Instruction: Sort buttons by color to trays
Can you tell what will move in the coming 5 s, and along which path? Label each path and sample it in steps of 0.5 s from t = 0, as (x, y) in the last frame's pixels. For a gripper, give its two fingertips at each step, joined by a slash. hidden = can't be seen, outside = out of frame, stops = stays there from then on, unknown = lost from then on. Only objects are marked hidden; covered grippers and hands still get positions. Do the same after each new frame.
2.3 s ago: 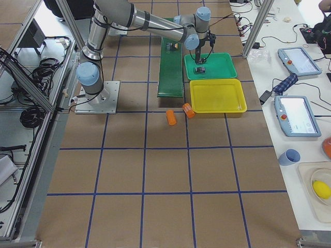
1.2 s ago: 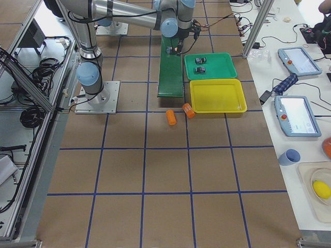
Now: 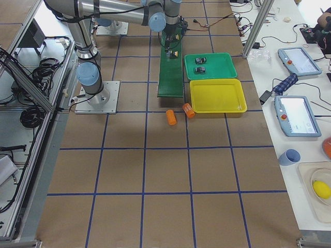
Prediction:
yellow-capped push button: (172, 54) (172, 56) (172, 58) (177, 60) (185, 63) (194, 66) (198, 77) (201, 90) (203, 102) stops
yellow-capped push button: (173, 38) (173, 40) hidden hidden hidden (173, 47) hidden hidden hidden (173, 53) (173, 54)
robot's right gripper: (168, 42)/(166, 52) (172, 45)/(171, 54) (172, 51)/(171, 60) (171, 56)/(170, 63) (172, 58)/(172, 61) (188, 63)/(188, 66) (200, 85)/(200, 89) (202, 96)/(202, 100) (200, 86)/(200, 96) (186, 63)/(186, 74) (169, 51)/(170, 61)

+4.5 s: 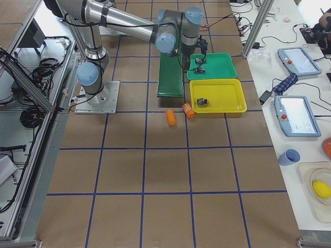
yellow-capped push button: (173, 53) (173, 54) (173, 56) (173, 58) (173, 59) (174, 61) (177, 65) (192, 73) (206, 80) (205, 88) (204, 96)
robot's right gripper: (184, 61)/(185, 72) (168, 51)/(170, 61) (167, 47)/(169, 58) (168, 50)/(170, 60) (169, 54)/(170, 64) (169, 59)/(170, 67) (171, 63)/(172, 67) (191, 66)/(191, 70) (202, 81)/(203, 86) (202, 89)/(202, 95) (197, 74)/(197, 85)

